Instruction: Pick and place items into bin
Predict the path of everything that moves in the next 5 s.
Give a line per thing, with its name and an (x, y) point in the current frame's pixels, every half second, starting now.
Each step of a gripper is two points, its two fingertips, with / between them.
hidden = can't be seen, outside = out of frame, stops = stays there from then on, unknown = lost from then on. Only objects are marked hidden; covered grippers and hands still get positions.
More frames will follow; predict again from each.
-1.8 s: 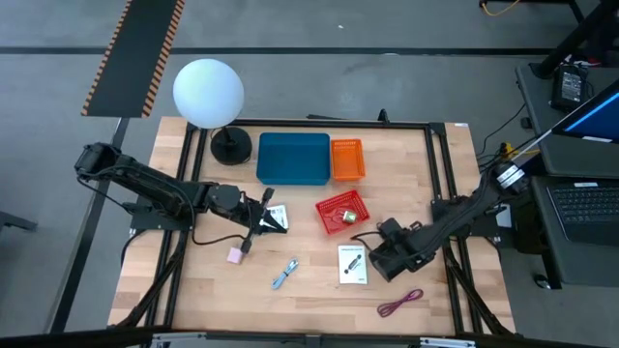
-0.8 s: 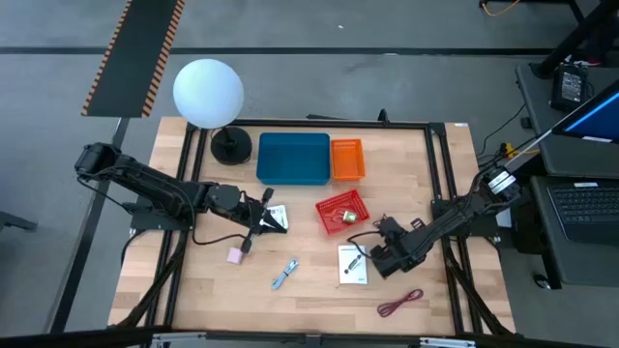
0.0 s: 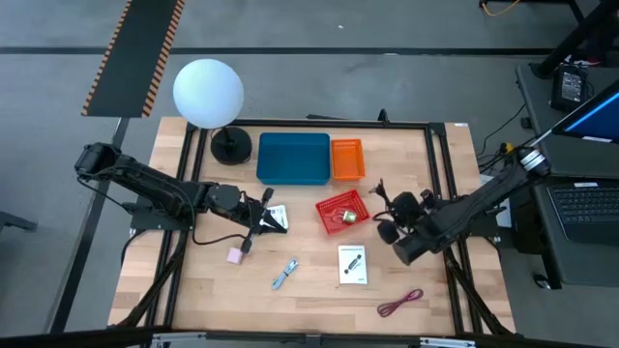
black coiled cable: (381, 193) (367, 176) (354, 160) (348, 153) (346, 155) (345, 158) stops
robot's left gripper: (287, 232)/(287, 232) (287, 232)/(287, 232) (287, 232)/(287, 232) (288, 227)/(288, 228) (288, 228)/(288, 228) (288, 228)/(288, 228) (287, 228)/(287, 228) (289, 216)/(289, 216) (287, 211)/(287, 211) (276, 210)/(276, 210) (263, 211)/(263, 211)
robot's right gripper: (390, 206)/(391, 206) (377, 189)/(377, 189) (362, 168)/(362, 168) (355, 165)/(355, 165) (353, 162)/(353, 162) (350, 163)/(352, 162) (348, 156)/(350, 154) (332, 166)/(334, 163) (321, 191)/(321, 188) (317, 200)/(317, 200) (307, 200)/(307, 200)

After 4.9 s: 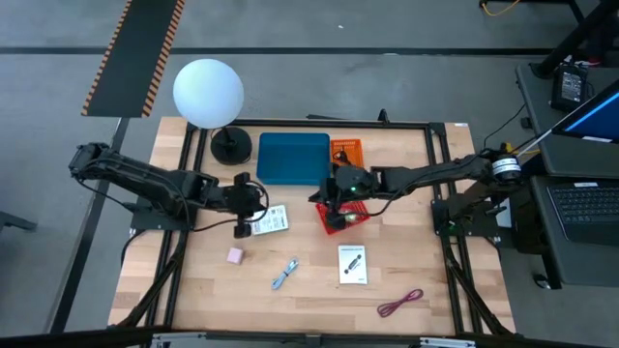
robot's left gripper: (265, 209)/(265, 209) (259, 213)/(259, 213) (254, 217)/(254, 217) stops
robot's right gripper: (310, 200)/(310, 200) (298, 210)/(298, 210) (293, 225)/(292, 222) (294, 237)/(293, 228) stops

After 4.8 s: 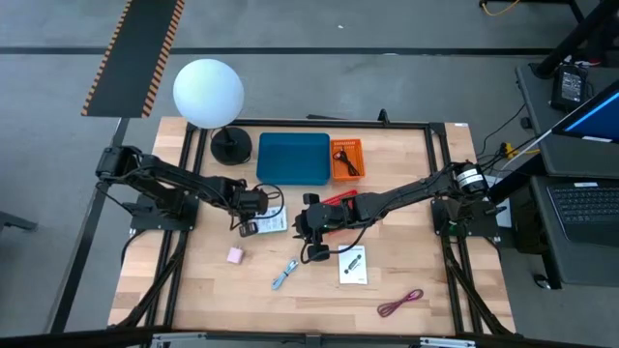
robot's right gripper: (294, 237)/(294, 228) (295, 234)/(294, 226) (295, 236)/(294, 228) (293, 233)/(292, 226) (292, 233)/(290, 226) (292, 235)/(290, 228) (293, 234)/(290, 228) (293, 233)/(290, 227) (292, 232)/(290, 226) (289, 226)/(287, 220) (287, 221)/(286, 218)

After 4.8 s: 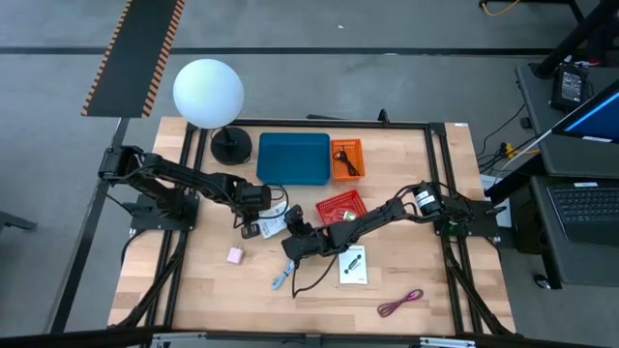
white labelled box: (274, 219) (274, 219) (278, 205) (282, 191) (289, 175) (296, 159) (300, 149) (299, 150) stops
robot's left gripper: (258, 220)/(258, 220) (259, 220)/(259, 220) (263, 209)/(263, 209) (264, 207)/(264, 207) (268, 215)/(268, 215) (268, 204)/(268, 204) (267, 196)/(267, 196) (266, 196)/(266, 196) (263, 197)/(263, 197) (262, 199)/(262, 199) (261, 205)/(261, 205)
robot's right gripper: (287, 223)/(285, 217) (286, 220)/(286, 220) (287, 213)/(287, 213) (294, 200)/(294, 199) (299, 187)/(299, 187) (304, 164)/(304, 164) (307, 156)/(307, 155) (306, 155)/(306, 154) (305, 157)/(306, 152) (302, 163)/(302, 160) (317, 182)/(317, 181)

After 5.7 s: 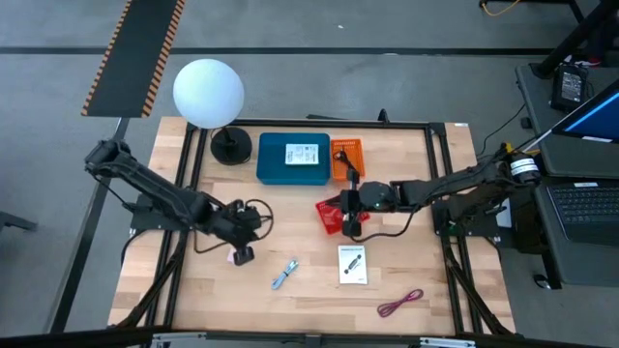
robot's left gripper: (257, 237)/(257, 238) (241, 253)/(241, 253) (245, 246)/(245, 246) (241, 245)/(241, 245) (238, 245)/(239, 246) (234, 244)/(244, 249) (230, 241)/(242, 246) (234, 251)/(247, 255) (228, 255)/(243, 261) stops

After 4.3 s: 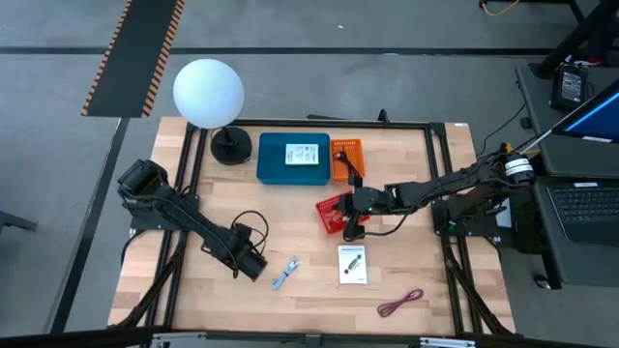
robot's left gripper: (229, 254)/(242, 261) (231, 257)/(245, 263) (233, 256)/(243, 262) (242, 244)/(250, 252) (265, 218)/(270, 229) (293, 204)/(294, 217) (306, 209)/(305, 222) (309, 211)/(307, 224) (311, 207)/(309, 220) stops
robot's right gripper: (332, 209)/(332, 209) (332, 211)/(332, 211) (332, 211)/(332, 211) (332, 210)/(332, 210) (327, 209)/(327, 209) (321, 209)/(321, 209) (321, 220)/(321, 215) (316, 222)/(316, 207) (314, 221)/(315, 204) (310, 221)/(310, 204) (309, 217)/(310, 202)

